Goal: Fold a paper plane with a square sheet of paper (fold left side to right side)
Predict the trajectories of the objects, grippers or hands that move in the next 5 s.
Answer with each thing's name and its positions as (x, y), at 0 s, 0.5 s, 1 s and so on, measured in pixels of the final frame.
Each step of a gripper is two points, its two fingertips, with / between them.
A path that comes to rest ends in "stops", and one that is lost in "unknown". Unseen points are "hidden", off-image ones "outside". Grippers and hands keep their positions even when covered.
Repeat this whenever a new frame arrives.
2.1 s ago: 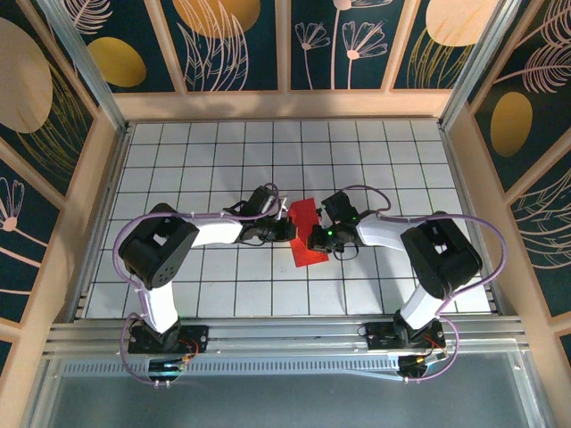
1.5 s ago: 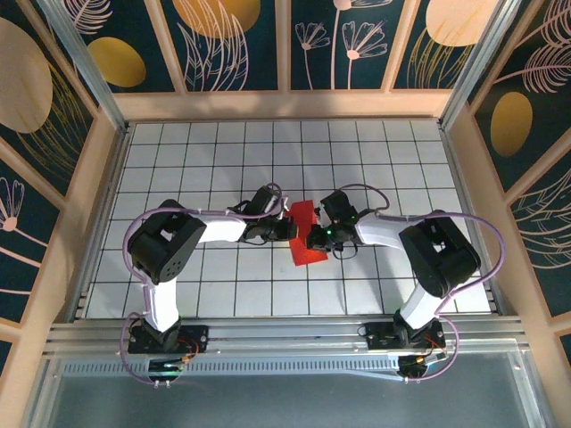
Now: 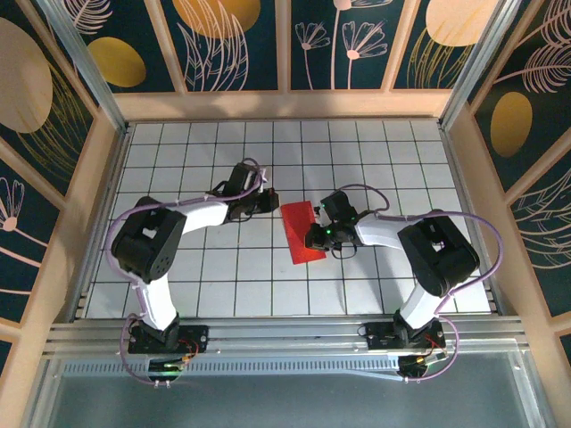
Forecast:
robot's left gripper: (277, 202)/(277, 202) (296, 229)/(296, 229) (293, 230)/(293, 229) (288, 222)/(289, 222) (287, 212)/(287, 212) (280, 198)/(280, 198) (278, 215)/(278, 215) (291, 223)/(292, 223) (286, 226)/(286, 226) stops
robot's right gripper: (307, 246)/(307, 246) (307, 246)/(307, 246) (306, 246)/(306, 246) (305, 246)/(305, 246) (304, 245)/(305, 245) (304, 245)/(304, 245) (304, 244)/(304, 244) (303, 244)/(304, 244) (303, 244)/(303, 244) (307, 231)/(313, 233) (316, 251)/(325, 255)

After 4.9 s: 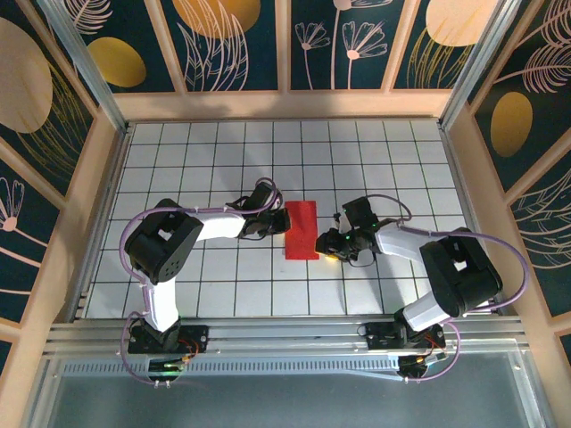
robot's left gripper: (286, 225)/(287, 225) (287, 223)/(287, 223) (285, 236)/(285, 236) stops
robot's right gripper: (316, 251)/(325, 255) (315, 252)/(322, 255) (315, 253)/(322, 256) (315, 253)/(322, 256) (317, 251)/(324, 255) (315, 255)/(321, 258) (313, 250)/(319, 253) (315, 253)/(322, 256) (313, 247)/(319, 250) (313, 240)/(318, 244) (311, 227)/(316, 230)

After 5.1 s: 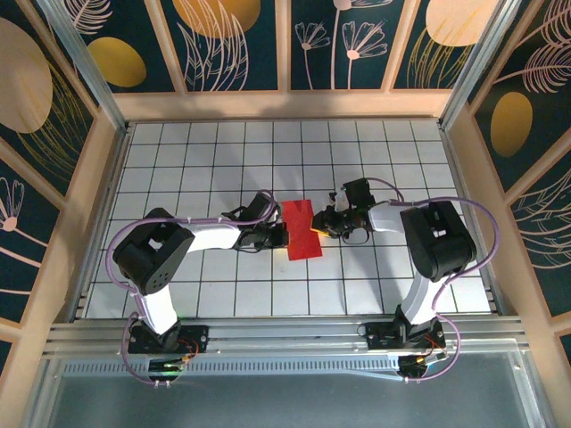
red paper sheet: (302, 230) (302, 228) (307, 227) (309, 228) (310, 229) stops
robot's left gripper: (285, 241)/(286, 241) (277, 219)/(283, 220) (302, 243)/(313, 251) (310, 238)/(325, 251) (312, 247)/(312, 247) (312, 246)/(313, 246) (315, 246)/(315, 246) (313, 245)/(313, 245) (303, 243)/(303, 243) stops
robot's right gripper: (311, 228)/(315, 230) (314, 226)/(314, 226) (315, 220)/(315, 220) (315, 223)/(316, 224) (317, 223)/(317, 223) (327, 203)/(334, 208) (336, 241)/(336, 241) (324, 252)/(324, 252) stops

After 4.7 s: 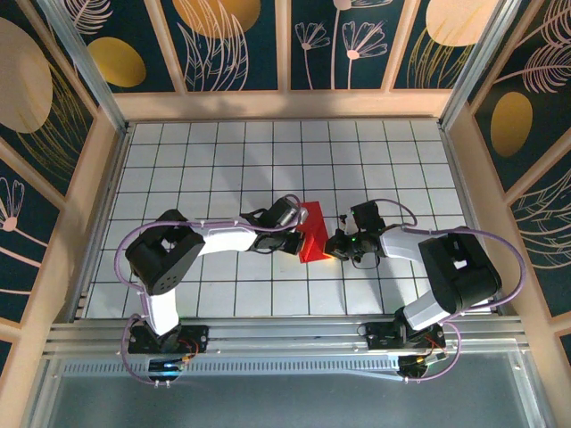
robot's right gripper: (324, 252)/(325, 253) (324, 253)/(325, 253) (324, 253)/(325, 253) (324, 252)/(324, 253) (324, 252)/(324, 252) (318, 236)/(318, 236) (312, 237)/(313, 237) stops

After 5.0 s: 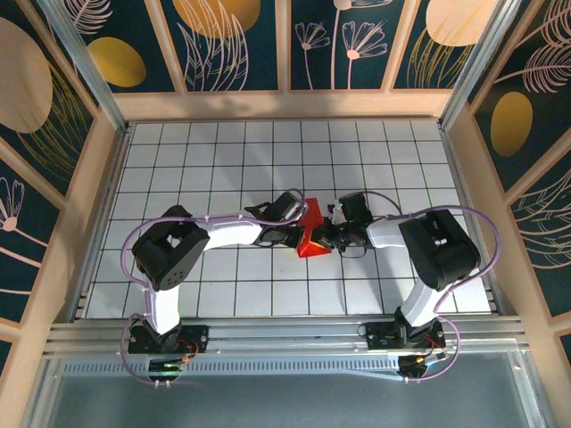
robot's left gripper: (295, 235)/(298, 236) (290, 227)/(299, 230) (301, 249)/(301, 249) (305, 252)/(305, 252) (302, 253)/(302, 253) stops

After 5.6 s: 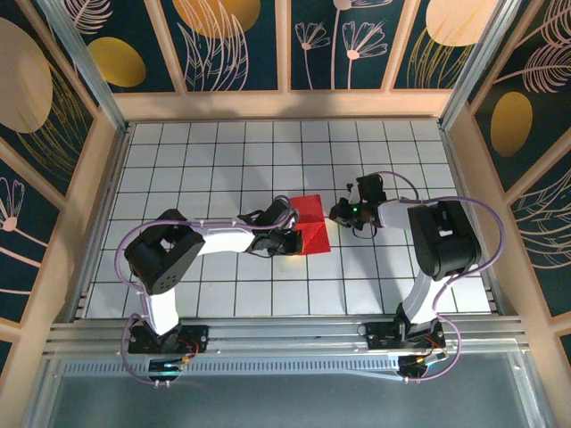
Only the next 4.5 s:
robot's left gripper: (298, 248)/(299, 248) (299, 248)/(299, 248) (298, 248)/(299, 248) (311, 239)/(311, 239) (309, 245)/(309, 245) (307, 249)/(307, 249) (302, 253)/(303, 253) (298, 255)/(299, 255) (307, 239)/(307, 239) (309, 238)/(309, 238)
robot's right gripper: (330, 217)/(330, 217) (315, 224)/(315, 224) (315, 229)/(315, 229) stops

